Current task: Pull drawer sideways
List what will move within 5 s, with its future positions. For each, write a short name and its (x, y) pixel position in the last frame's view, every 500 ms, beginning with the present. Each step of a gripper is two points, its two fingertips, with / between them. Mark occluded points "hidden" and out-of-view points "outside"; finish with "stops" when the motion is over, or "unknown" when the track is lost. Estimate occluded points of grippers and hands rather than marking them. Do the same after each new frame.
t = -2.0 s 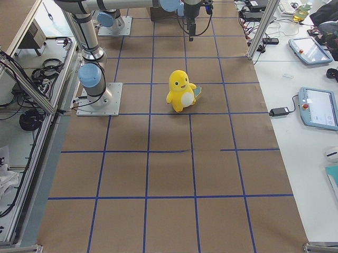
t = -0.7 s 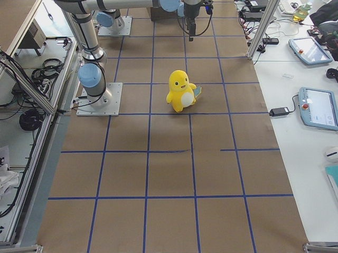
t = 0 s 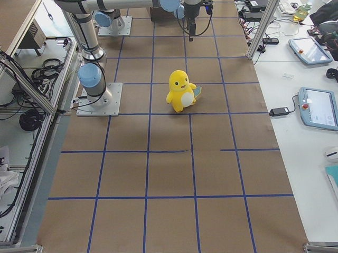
robot's left gripper: (177, 1)/(176, 5) (177, 3)/(176, 6) (178, 3)/(177, 6) (179, 4)/(178, 7) (179, 4)/(178, 7) (179, 4)/(178, 8) (179, 4)/(177, 8) (179, 5)/(177, 9) (180, 5)/(179, 11) (180, 8)/(179, 15) outside/(179, 9)

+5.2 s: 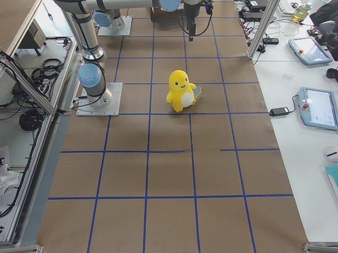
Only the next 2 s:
robot's left gripper: outside/(177, 4) outside outside outside outside

